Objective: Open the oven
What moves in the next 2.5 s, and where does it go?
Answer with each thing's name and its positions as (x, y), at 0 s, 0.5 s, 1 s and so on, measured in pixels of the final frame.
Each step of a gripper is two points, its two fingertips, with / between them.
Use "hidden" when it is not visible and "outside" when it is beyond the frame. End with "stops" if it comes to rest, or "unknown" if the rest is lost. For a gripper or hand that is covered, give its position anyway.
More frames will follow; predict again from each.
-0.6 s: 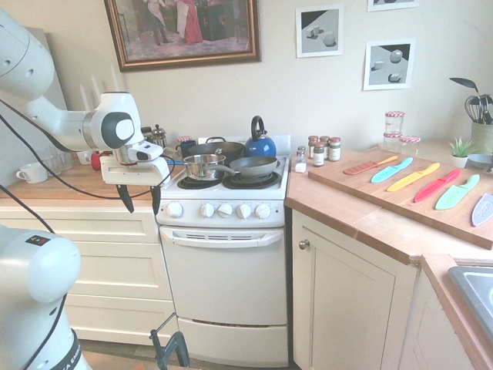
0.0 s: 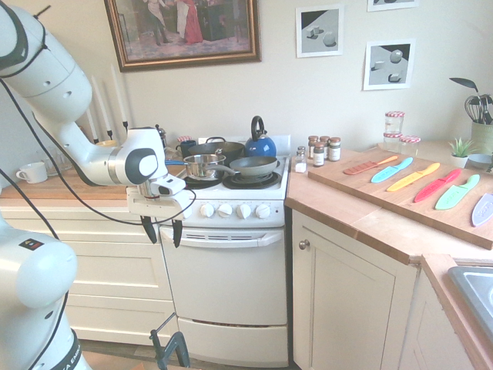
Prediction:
white oven door: (226, 275) (226, 275) (226, 275) (226, 275) (226, 275) (222, 289)
robot gripper: (155, 243)/(176, 247) (173, 252)/(194, 254) (174, 238)/(195, 237) (179, 233)/(200, 233) (190, 240)/(215, 240) (180, 276)/(206, 278)

